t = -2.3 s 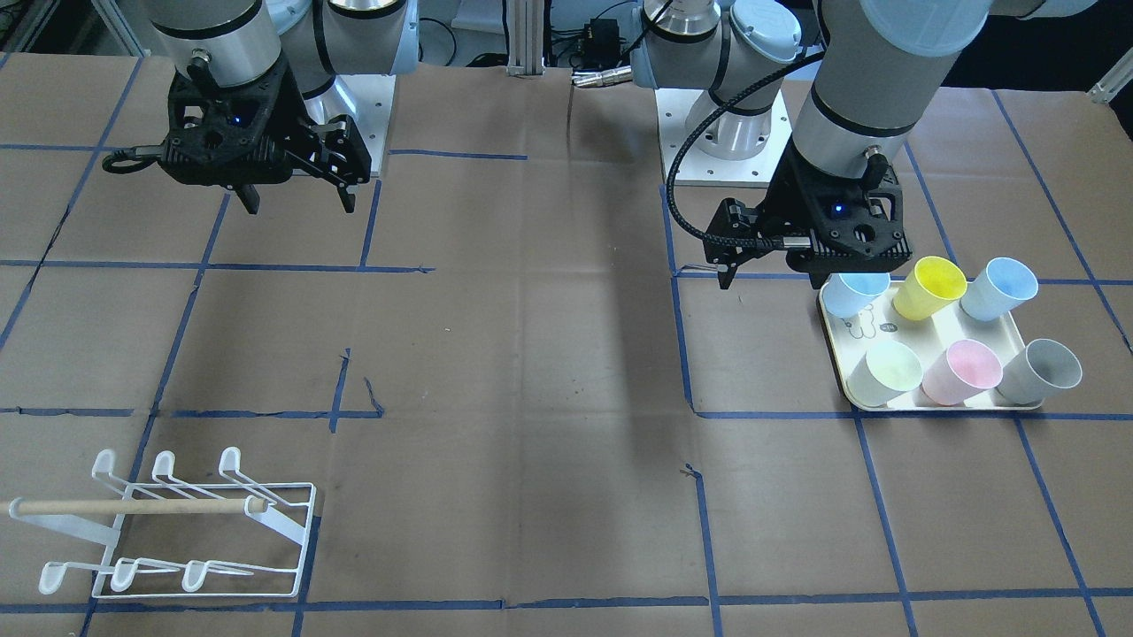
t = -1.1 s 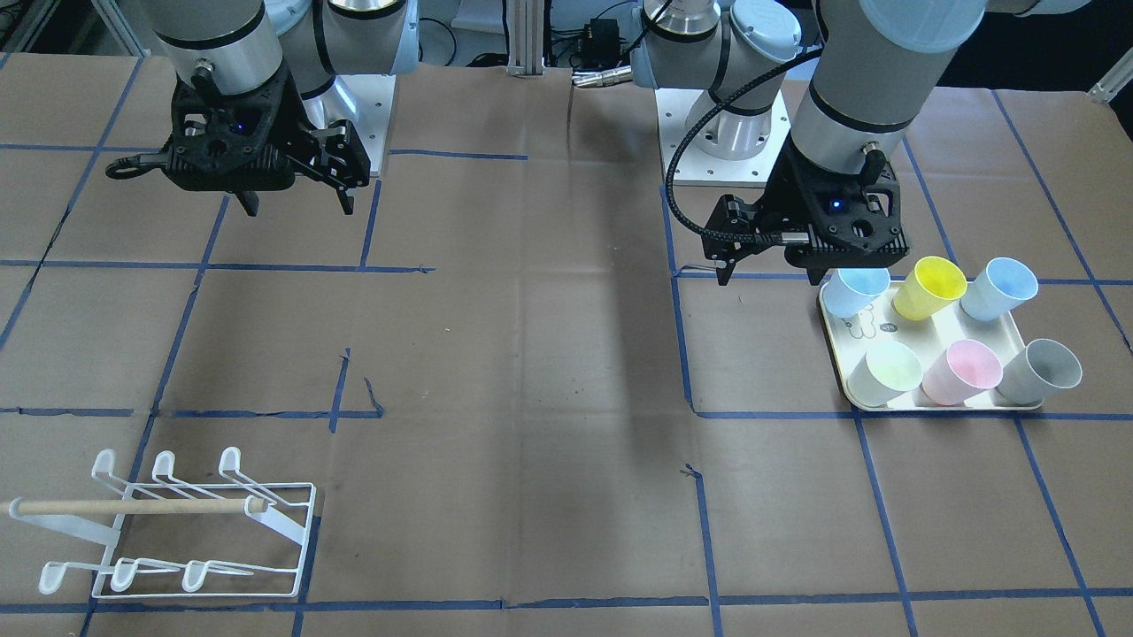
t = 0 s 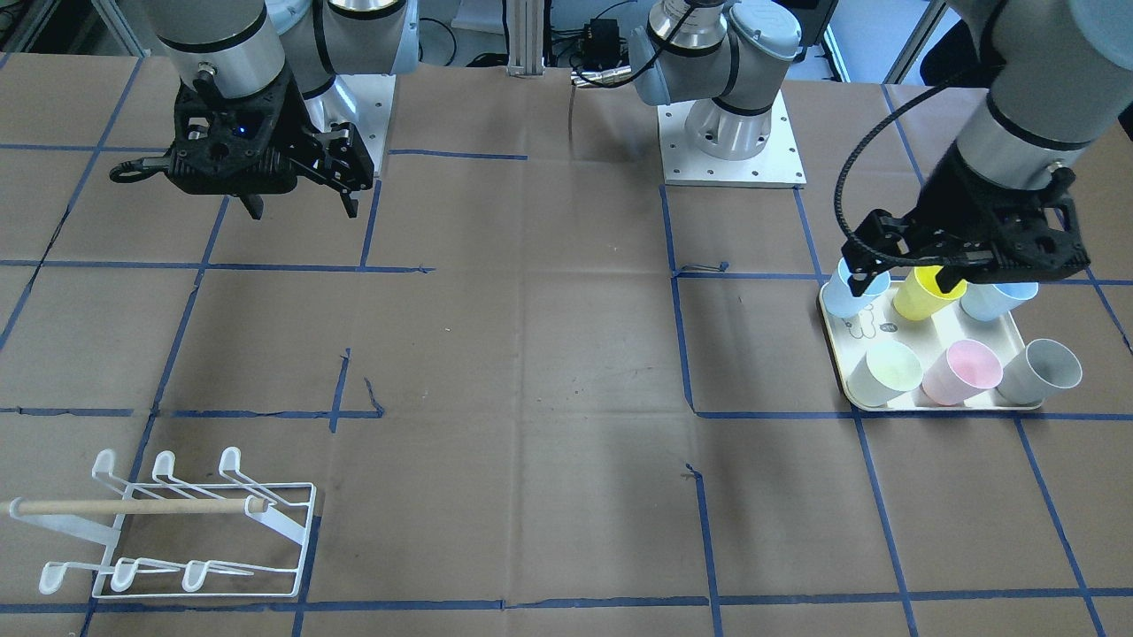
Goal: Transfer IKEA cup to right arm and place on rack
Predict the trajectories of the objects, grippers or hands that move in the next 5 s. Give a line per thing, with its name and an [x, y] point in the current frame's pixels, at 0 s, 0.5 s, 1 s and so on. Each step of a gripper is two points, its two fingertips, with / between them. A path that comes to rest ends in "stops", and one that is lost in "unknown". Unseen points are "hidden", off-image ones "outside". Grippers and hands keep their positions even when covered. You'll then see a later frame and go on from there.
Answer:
white cup: [883, 373] [883, 373] [883, 373] [883, 373] [883, 373] [883, 373] [883, 374] [888, 375] [917, 375] [945, 375] [930, 376]
robot's left gripper: [937, 286]/[857, 290] [989, 287]/[914, 288] [947, 314]/[879, 313] [912, 342]/[850, 340] [898, 354]/[838, 350] [897, 354]/[837, 350] [889, 358]/[845, 355] [872, 360]/[870, 360] [915, 348]/[914, 348] [964, 319]/[963, 319] [931, 370]/[929, 370]
robot's right gripper: [351, 211]/[265, 213] [351, 212]/[265, 214] [351, 212]/[265, 214] [351, 212]/[266, 213] [349, 234]/[263, 231] [361, 302]/[288, 291] [440, 295]/[393, 301] [444, 284]/[425, 296] [449, 282]/[445, 297] [482, 283]/[474, 301] [482, 286]/[474, 303]

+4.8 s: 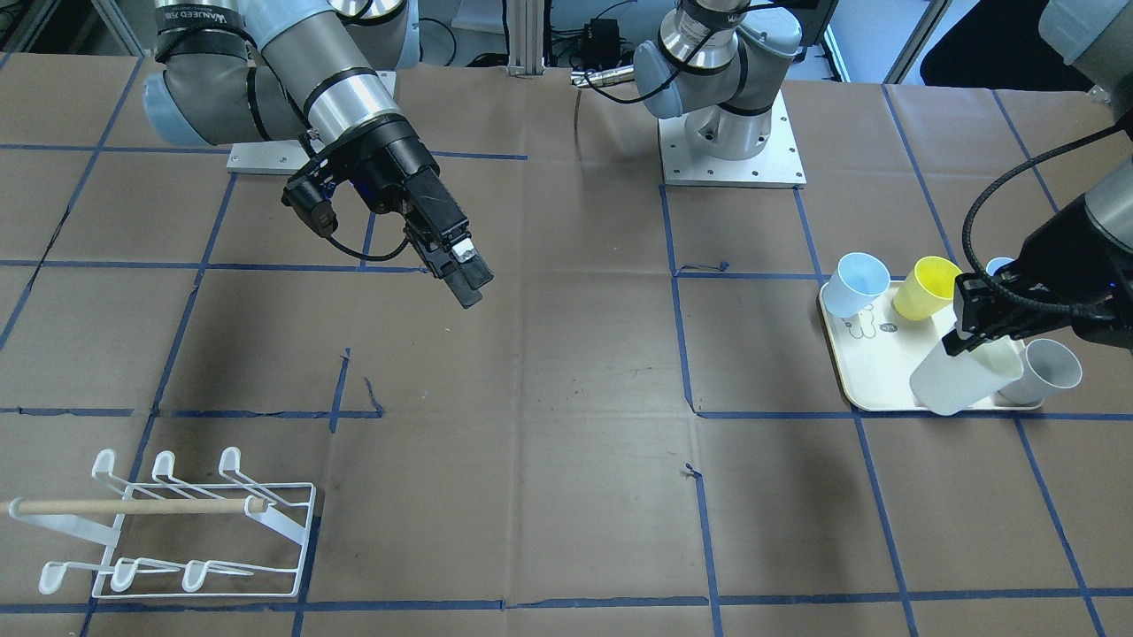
white cup: [965, 375] [855, 377] [745, 379] [642, 375] [580, 338] [565, 329] [549, 319] stops
robot's left gripper: [949, 349]/[948, 348] [875, 408]/[873, 408] [742, 377]/[740, 375] [642, 329]/[641, 327] [586, 298]/[585, 296] [571, 289]/[570, 287] [554, 278]/[553, 277] stops
robot's right gripper: [483, 285]/[475, 302] [482, 290]/[473, 305] [482, 292]/[473, 305] [480, 293]/[473, 305] [479, 293]/[478, 301] [483, 294]/[483, 301] [491, 295]/[494, 301] [504, 298]/[504, 302] [512, 311]/[511, 312] [522, 331]/[519, 329] [530, 336]/[525, 333]

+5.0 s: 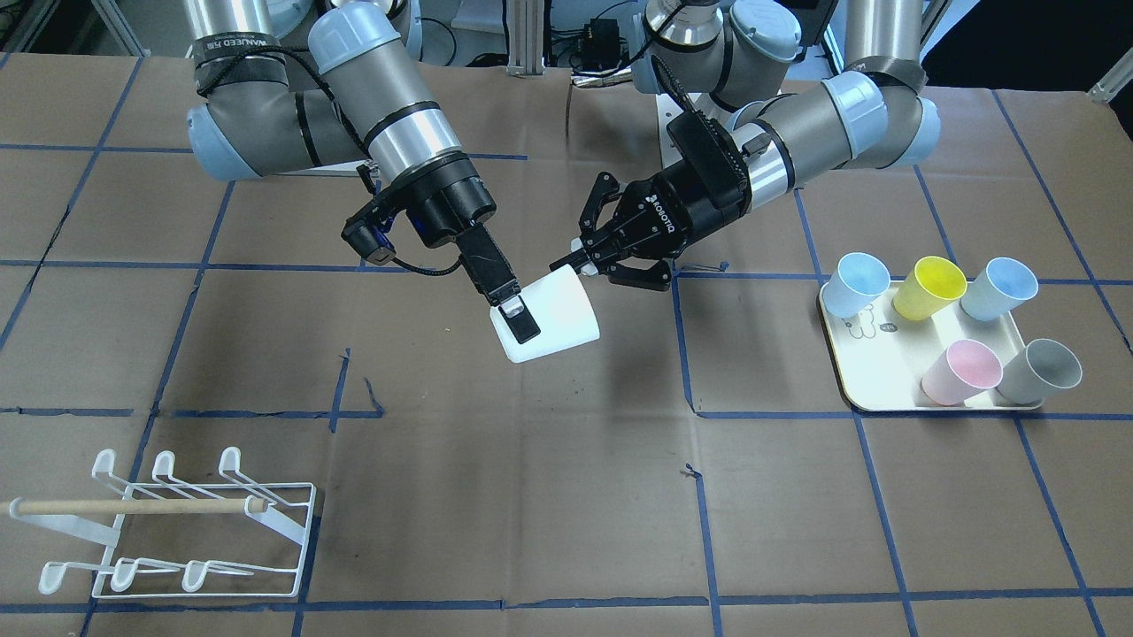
white cup: [545, 317] [546, 315] [547, 313] [547, 312] [494, 341] [433, 375] [367, 415] [290, 470] [212, 524] [166, 558] [159, 569]
robot's left gripper: [553, 276]/[551, 275] [553, 276]/[551, 274] [554, 277]/[551, 272] [566, 291]/[547, 258] [637, 323]/[585, 249] [760, 372]/[687, 311] [851, 408]/[766, 372] [874, 356]/[789, 338] [840, 288]/[755, 283] [827, 258]/[743, 256] [848, 237]/[769, 238]
robot's right gripper: [529, 336]/[525, 333] [533, 340]/[528, 336] [535, 340]/[531, 338] [535, 339]/[531, 337] [534, 343]/[529, 341] [472, 379]/[463, 381] [353, 437]/[320, 444] [261, 482]/[209, 490] [222, 535]/[152, 546] [169, 592]/[87, 604] [161, 608]/[80, 619]

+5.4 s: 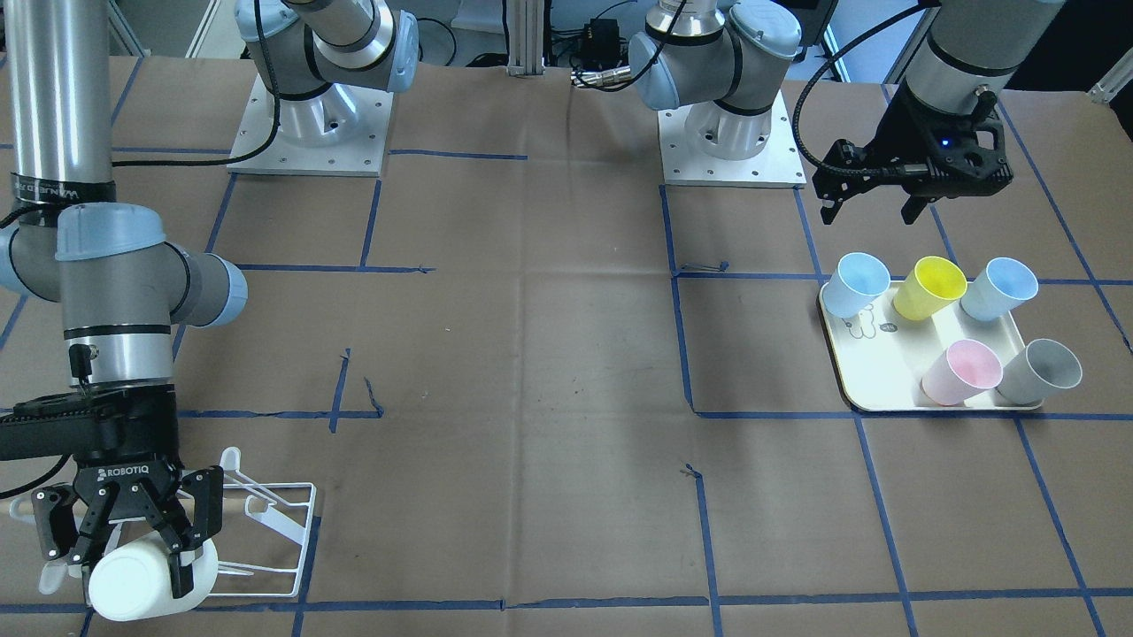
white cup: [152, 577] [166, 574] [180, 571] [196, 571] [214, 575] stops
light blue cup: [855, 285] [855, 285] [855, 285] [855, 285] [855, 285] [855, 285] [856, 286] [862, 286] [891, 273] [932, 262] [985, 259]
robot's left gripper: [899, 221]/[826, 221] [916, 204]/[851, 201] [909, 211]/[848, 205] [894, 243]/[834, 237] [885, 270]/[829, 264] [867, 279]/[814, 273] [857, 277]/[814, 272] [838, 277]/[836, 277] [866, 268]/[864, 268] [914, 237]/[912, 237] [962, 242]/[960, 242]
robot's right gripper: [178, 596]/[101, 606] [189, 591]/[114, 601] [207, 588]/[135, 598] [218, 585]/[143, 596] [227, 574]/[129, 588] [215, 560]/[111, 575] [258, 494]/[148, 515] [362, 409]/[266, 438] [433, 348]/[363, 382] [431, 334]/[393, 368] [422, 335]/[415, 361]

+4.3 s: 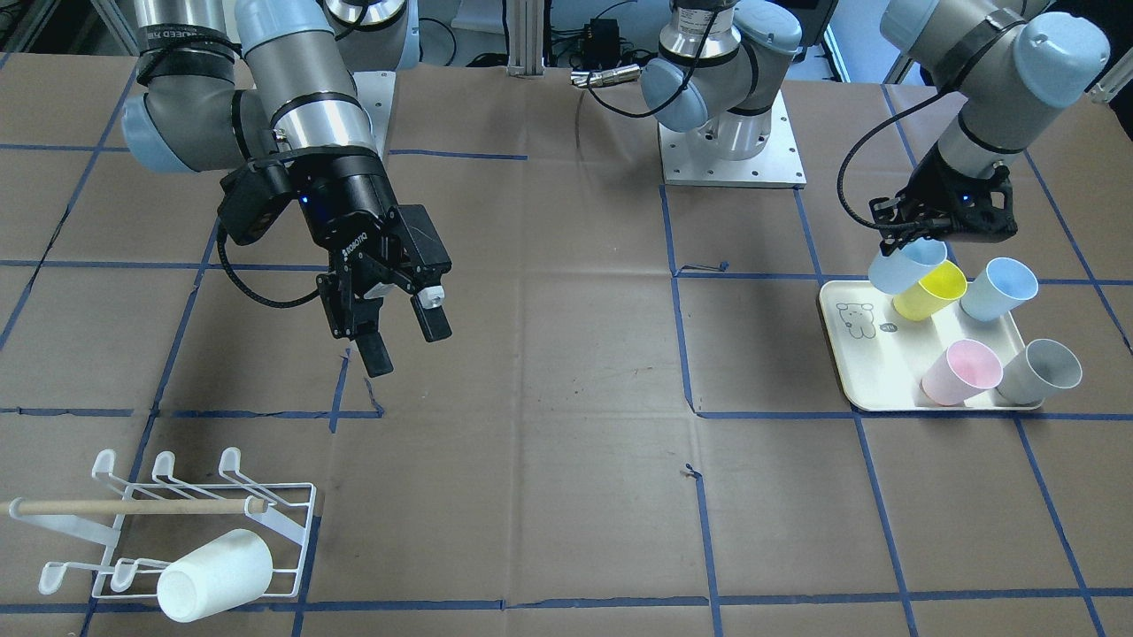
light blue cup: [906, 265] [962, 258] [965, 322] [915, 424] [782, 443] [651, 376] [591, 342] [580, 331] [570, 321] stops
robot's left gripper: [887, 252]/[885, 252] [946, 225]/[943, 225] [968, 297]/[965, 297] [904, 393]/[901, 391] [766, 397]/[764, 394] [621, 338]/[620, 335] [577, 284]/[576, 282] [568, 276]/[567, 274] stops
robot's right gripper: [437, 338]/[384, 372] [424, 335]/[405, 365] [427, 334]/[425, 359] [429, 338]/[427, 360] [429, 335]/[426, 359] [430, 338]/[427, 361] [434, 339]/[433, 359] [458, 332]/[466, 345] [483, 321]/[490, 327] [498, 309]/[505, 313] [509, 310]/[513, 312]

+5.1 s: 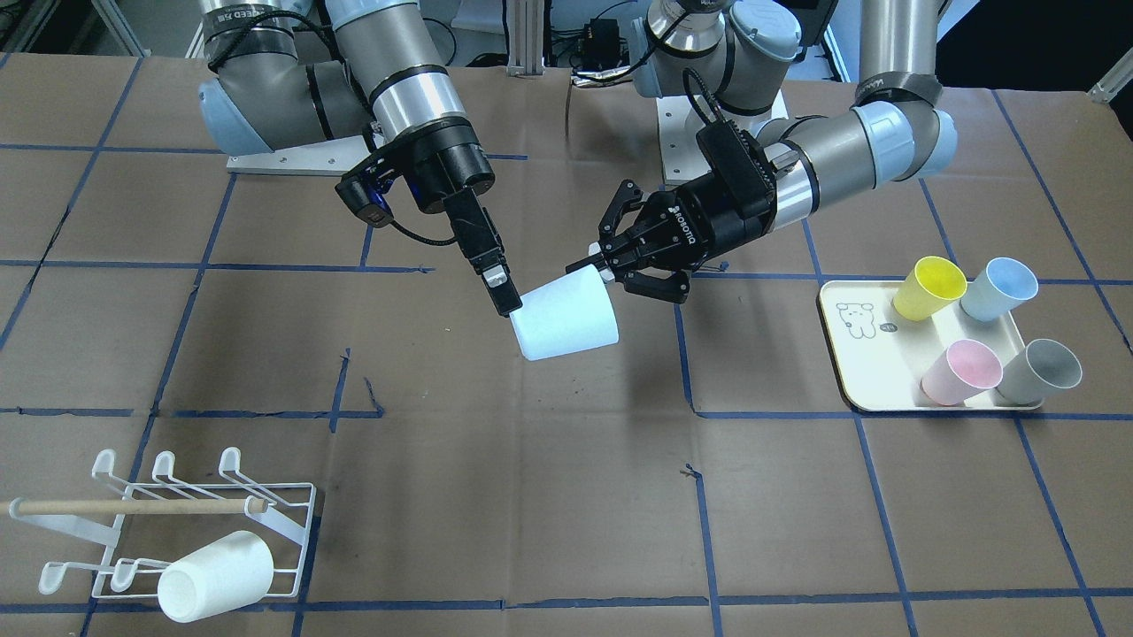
light blue cup: [565, 315] [565, 315] [565, 315] [565, 315] [565, 315] [565, 315] [566, 314] [562, 316] [534, 333] [454, 366] [358, 403]
robot's left gripper: [568, 279]/[566, 277] [568, 279]/[566, 277] [568, 279]/[566, 277] [568, 279]/[566, 276] [568, 279]/[566, 276] [568, 279]/[566, 276] [570, 280]/[567, 275] [586, 297]/[563, 251] [678, 334]/[627, 257] [788, 394]/[713, 329] [856, 459]/[761, 410]
robot's right gripper: [511, 311]/[515, 312] [531, 317]/[531, 316] [543, 326]/[542, 323] [550, 329]/[548, 325] [551, 331]/[548, 327] [554, 336]/[552, 332] [555, 336]/[553, 332] [556, 335]/[553, 331] [549, 340]/[546, 337] [452, 387]/[444, 387] [313, 434]/[287, 439]

